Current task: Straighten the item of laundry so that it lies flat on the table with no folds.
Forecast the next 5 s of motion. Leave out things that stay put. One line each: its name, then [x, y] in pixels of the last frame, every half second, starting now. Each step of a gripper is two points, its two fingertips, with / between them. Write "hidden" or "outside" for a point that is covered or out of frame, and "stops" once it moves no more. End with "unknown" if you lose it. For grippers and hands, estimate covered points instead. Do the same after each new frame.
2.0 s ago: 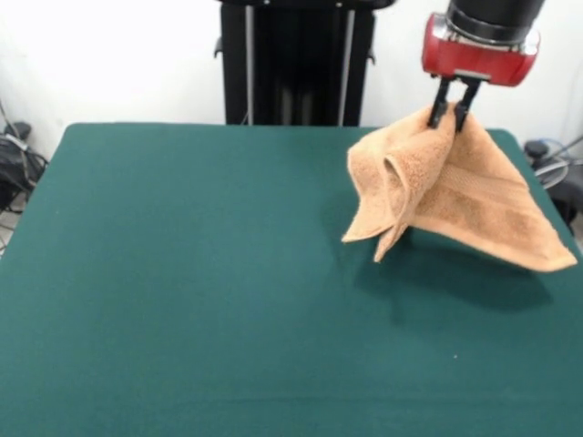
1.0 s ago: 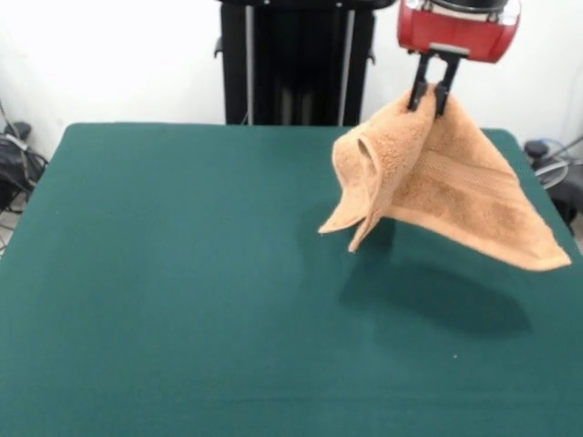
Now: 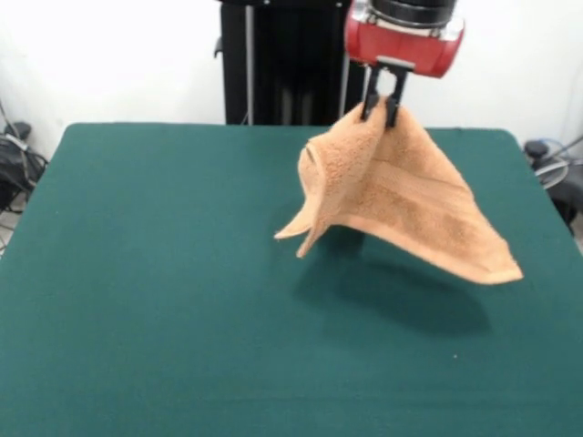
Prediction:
orange towel: [394, 192] [350, 190] [341, 188] [330, 237] stops
gripper: [390, 126]/[387, 125] [339, 127]/[336, 126] [324, 123]/[321, 122] [353, 129]/[316, 120] [362, 131]/[324, 123] [363, 132]/[325, 124] [359, 142]/[322, 134] [339, 177]/[303, 169] [329, 202]/[295, 194] [346, 208]/[312, 201] [358, 200]/[324, 193]

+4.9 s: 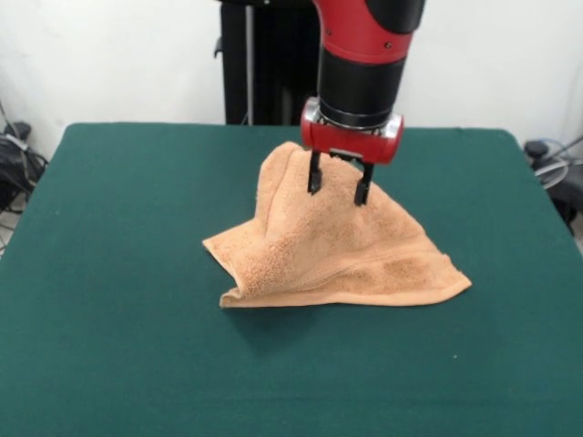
gripper: [357, 202]/[324, 195] [353, 180]/[320, 173] [334, 178]/[301, 171] [337, 184]/[305, 176] [343, 187]/[311, 180] [349, 181]/[315, 175] [353, 170]/[318, 163] [347, 174]/[312, 167] [346, 187]/[313, 180] [347, 197]/[314, 191] [343, 215]/[312, 209]

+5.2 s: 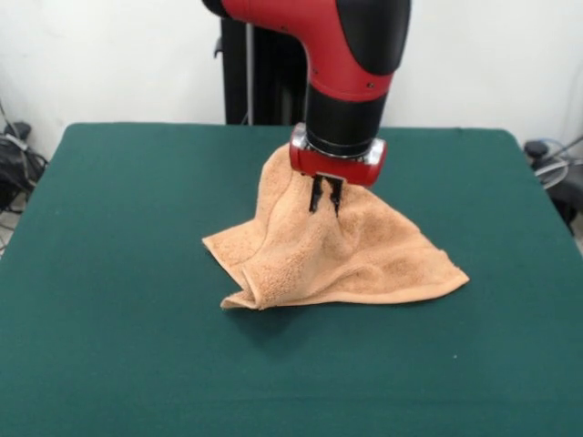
orange towel: [329, 238] [329, 238] [336, 239] [358, 247] [348, 246] [329, 239] [330, 227] [349, 223] [365, 223] [364, 223] [350, 228]
gripper: [336, 216]/[318, 212] [327, 216]/[327, 216] [336, 216]/[335, 215] [364, 211]/[363, 211] [361, 200]/[360, 200] [340, 183]/[339, 183] [344, 171]/[343, 171] [363, 169]/[362, 169] [382, 168]/[381, 168] [380, 169]/[379, 168] [362, 169]/[361, 169]

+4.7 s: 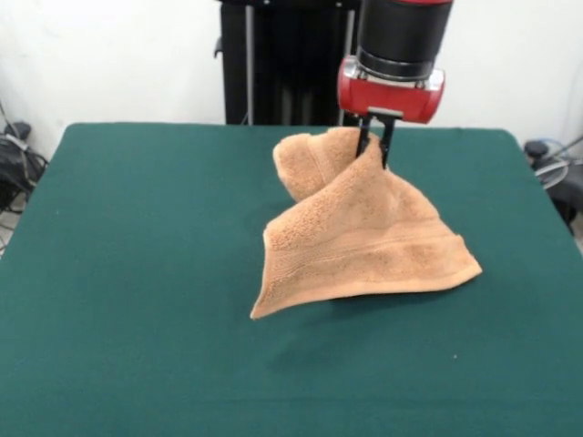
orange towel: [360, 224] [344, 231] [344, 250] [346, 267] [346, 267] [348, 268] stops
gripper: [374, 168]/[374, 168] [361, 172]/[359, 172] [381, 180]/[343, 174] [380, 184]/[342, 178] [373, 209]/[336, 203] [375, 234]/[339, 228] [396, 240]/[361, 235] [393, 246]/[358, 241] [386, 247]/[351, 242] [371, 245]/[370, 245] [370, 245]/[369, 245]

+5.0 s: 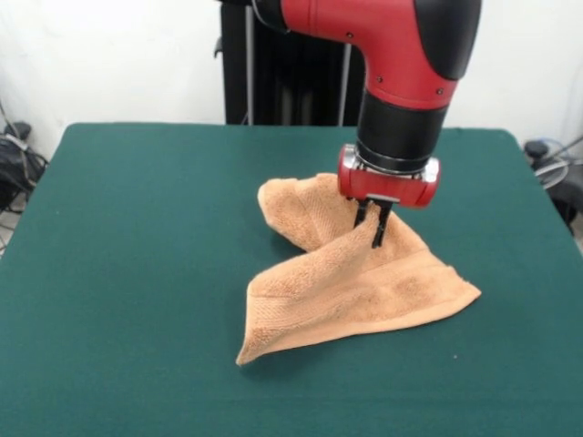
orange towel: [351, 269] [314, 265] [285, 259] [287, 245] [309, 235] [337, 216] [336, 201] [326, 200] [320, 200] [315, 239] [313, 259]
gripper: [370, 245]/[369, 245] [332, 230]/[331, 230] [300, 208]/[299, 208] [305, 192]/[304, 192] [326, 184]/[326, 184] [363, 166]/[362, 166] [359, 148]/[358, 148] [345, 148]/[345, 148] [340, 148]/[339, 147] [343, 147]/[307, 140] [339, 144]/[302, 136]

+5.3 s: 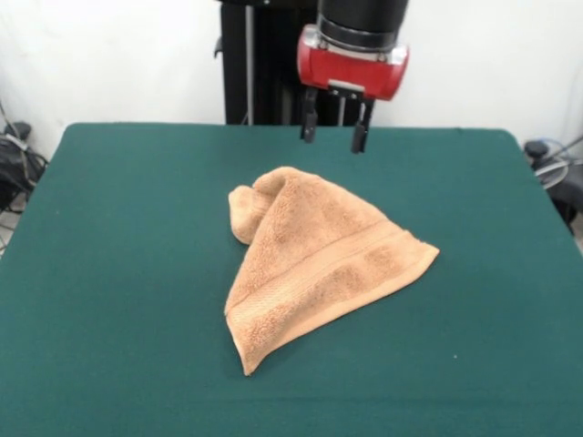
orange towel: [313, 259] [313, 259] [313, 259] [292, 267] [269, 276] [262, 279] [266, 279] [269, 280] [261, 280] [252, 280] [251, 280]
gripper: [356, 152]/[320, 145] [398, 185]/[363, 180] [398, 232]/[366, 228] [362, 250]/[331, 245] [332, 262]/[301, 256] [331, 264]/[299, 258] [351, 266]/[320, 260] [377, 265]/[354, 261] [342, 274]/[342, 274] [312, 257]/[312, 257] [307, 254]/[307, 254]

